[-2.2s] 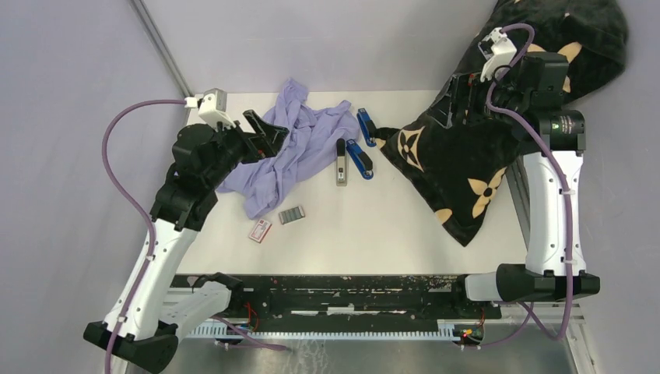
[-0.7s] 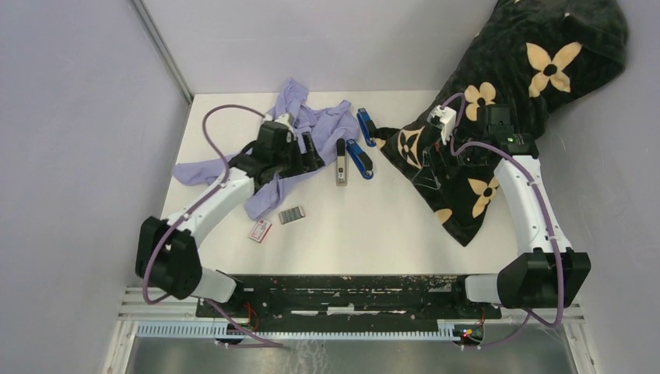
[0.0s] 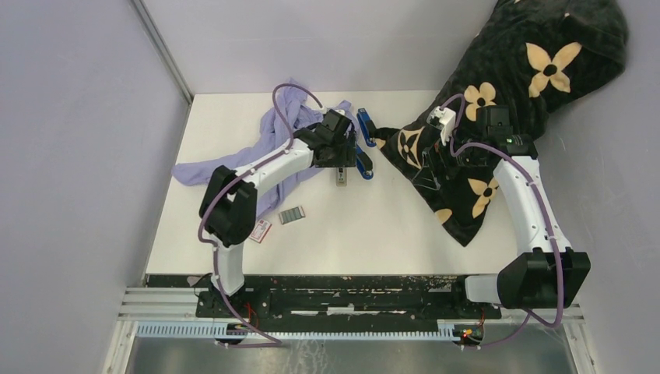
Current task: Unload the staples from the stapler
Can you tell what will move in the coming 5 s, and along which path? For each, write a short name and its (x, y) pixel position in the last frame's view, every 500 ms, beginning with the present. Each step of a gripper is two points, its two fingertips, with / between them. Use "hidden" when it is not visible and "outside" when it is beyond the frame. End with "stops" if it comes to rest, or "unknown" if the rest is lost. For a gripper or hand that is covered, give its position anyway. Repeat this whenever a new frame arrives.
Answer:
beige and black stapler: (341, 162) (342, 168) (344, 183) (345, 198) (352, 221) (361, 233) (364, 233) (363, 234) (363, 234) (362, 234) (364, 227)
robot's left gripper: (331, 164)/(353, 164) (337, 157)/(350, 159) (341, 162)/(344, 163) (335, 183)/(339, 185) (348, 219)/(351, 222) (361, 230)/(362, 234) (359, 213)/(368, 239) (355, 195)/(370, 222) (376, 211)/(384, 232) (382, 221)/(386, 232) (385, 215)/(387, 221)
robot's right gripper: (413, 180)/(428, 161) (413, 180)/(428, 161) (413, 180)/(428, 162) (415, 185)/(429, 165) (411, 197)/(422, 177) (412, 207)/(423, 185) (412, 208)/(421, 186) (413, 215)/(416, 188) (414, 224)/(412, 196) stops

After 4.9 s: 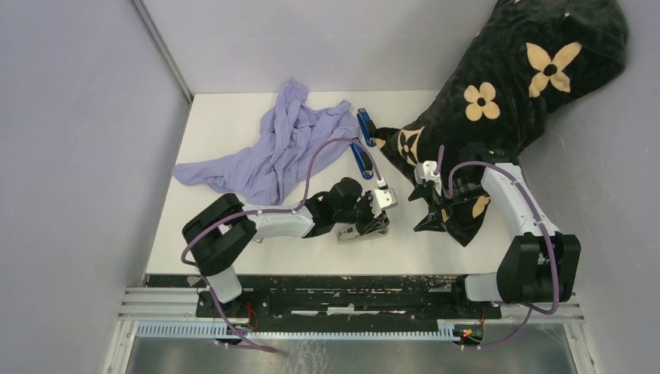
beige and black stapler: (363, 230) (372, 215) (378, 212) (379, 212) (378, 210) (355, 213) (349, 222) (353, 223) (355, 223) (355, 223) (355, 217)
robot's left gripper: (384, 218)/(386, 225) (393, 202)/(394, 210) (397, 199)/(398, 206) (397, 198)/(399, 206) (393, 190)/(395, 198) (368, 192)/(372, 197) (369, 211)/(371, 217) (363, 205)/(370, 224) (324, 197)/(340, 218) (315, 202)/(332, 222) (314, 206)/(331, 225)
robot's right gripper: (413, 228)/(408, 199) (408, 221)/(401, 192) (404, 223)/(397, 194) (402, 223)/(394, 195) (401, 218)/(395, 190) (404, 204)/(404, 178) (406, 209)/(407, 185) (400, 227)/(395, 200) (380, 228)/(371, 204) (367, 224)/(361, 209) (365, 220)/(362, 212)

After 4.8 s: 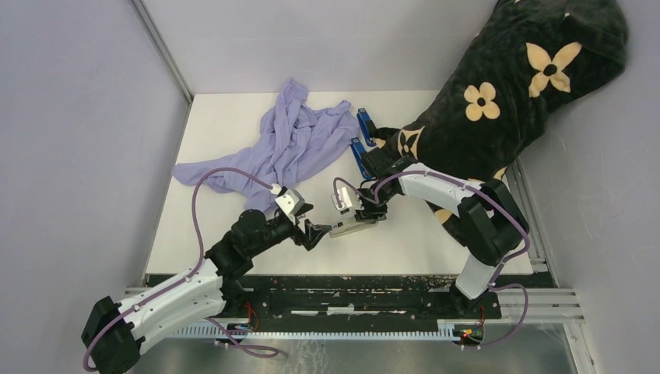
beige and black stapler: (355, 223) (354, 198) (353, 169) (352, 140) (348, 136) (347, 138) (349, 150) (350, 165) (353, 166) stops
robot's left gripper: (314, 206)/(331, 225) (317, 207)/(332, 226) (332, 194)/(347, 215) (347, 156)/(356, 180) (351, 140)/(357, 163) (362, 149)/(363, 159) (355, 161)/(356, 170) (338, 179)/(340, 187) (331, 177)/(334, 185) stops
robot's right gripper: (366, 223)/(361, 210) (368, 216)/(366, 209) (377, 174)/(378, 166) (370, 149)/(371, 143) (365, 145)/(365, 137) (364, 149)/(364, 142) (367, 159)/(367, 152) (368, 177)/(368, 170) (381, 177)/(380, 171) (386, 182)/(385, 176) (384, 183)/(384, 176)

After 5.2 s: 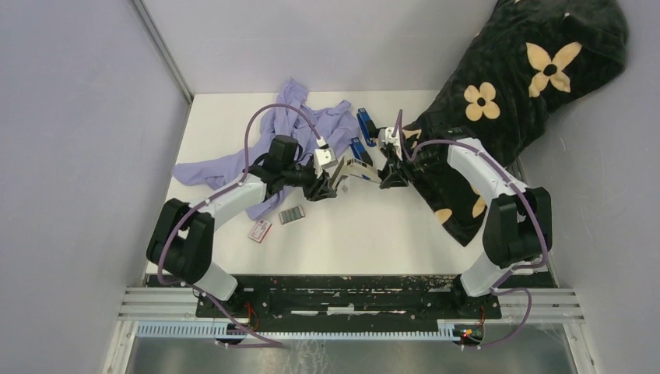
beige and black stapler: (353, 172) (353, 168) (351, 161) (353, 159) (364, 163) (381, 176) (397, 186) (410, 190) (406, 187) stops
robot's left gripper: (333, 185)/(336, 194) (348, 187)/(352, 195) (358, 178)/(362, 186) (354, 177)/(361, 194) (320, 165)/(339, 186) (305, 169)/(328, 184) (307, 173)/(329, 186) (307, 173)/(330, 186) (308, 174)/(330, 186) (309, 173)/(331, 184) (309, 166)/(331, 174)
robot's right gripper: (379, 185)/(379, 178) (373, 185)/(373, 178) (365, 177)/(366, 171) (362, 173)/(363, 168) (375, 175)/(376, 170) (394, 193)/(396, 187) (414, 197)/(418, 192) (422, 202)/(427, 197) (414, 196)/(420, 192) (410, 191)/(422, 184) (407, 178)/(421, 169)

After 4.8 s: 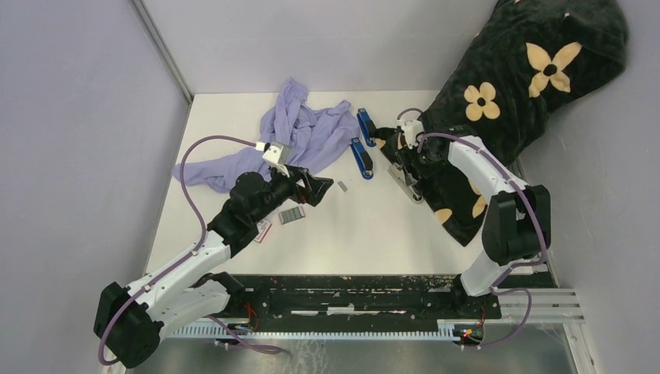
blue and black stapler: (360, 159) (360, 159) (360, 159) (360, 159) (360, 159) (360, 159) (364, 160) (374, 163) (373, 161) (368, 157) (366, 153)
robot's left gripper: (310, 170)/(332, 179) (304, 165)/(326, 166) (300, 177)/(321, 172) (288, 179)/(309, 170) (284, 178)/(306, 168) (284, 179)/(306, 170) (286, 179)/(308, 171) (300, 178)/(319, 175) (313, 178)/(330, 175) (322, 176)/(337, 174) (328, 171)/(340, 170)
robot's right gripper: (408, 183)/(423, 175) (398, 178)/(408, 168) (392, 167)/(397, 155) (367, 156)/(379, 145) (358, 162)/(374, 153) (361, 166)/(374, 158) (366, 166)/(373, 163) (379, 170)/(386, 168) (379, 171)/(385, 171) (375, 165)/(379, 165) (373, 161)/(377, 162)

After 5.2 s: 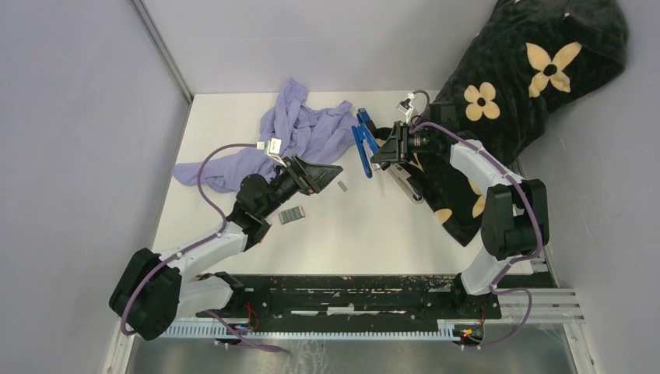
blue and black stapler: (365, 151) (364, 145) (362, 138) (362, 125) (361, 124) (361, 123) (361, 134) (362, 152) (361, 167) (359, 173) (359, 175)
small grey staple strip: hidden hidden hidden hidden hidden hidden hidden hidden (348, 196) (350, 213) (354, 231)
robot's left gripper: (331, 168)/(341, 167) (333, 165)/(342, 166) (340, 165)/(348, 167) (355, 150)/(361, 152) (362, 145)/(365, 145) (368, 144)/(369, 144) (367, 154)/(367, 156) (354, 173)/(357, 180) (338, 184)/(341, 193) (329, 184)/(332, 193) (334, 191)/(336, 199)
robot's right gripper: (372, 159)/(375, 160) (371, 154)/(373, 155) (370, 149)/(372, 151) (369, 137)/(370, 139) (368, 136)/(368, 138) (367, 136)/(368, 138) (369, 147)/(371, 146) (376, 172)/(376, 167) (382, 187)/(382, 181) (383, 191)/(384, 185) (381, 194)/(382, 188)

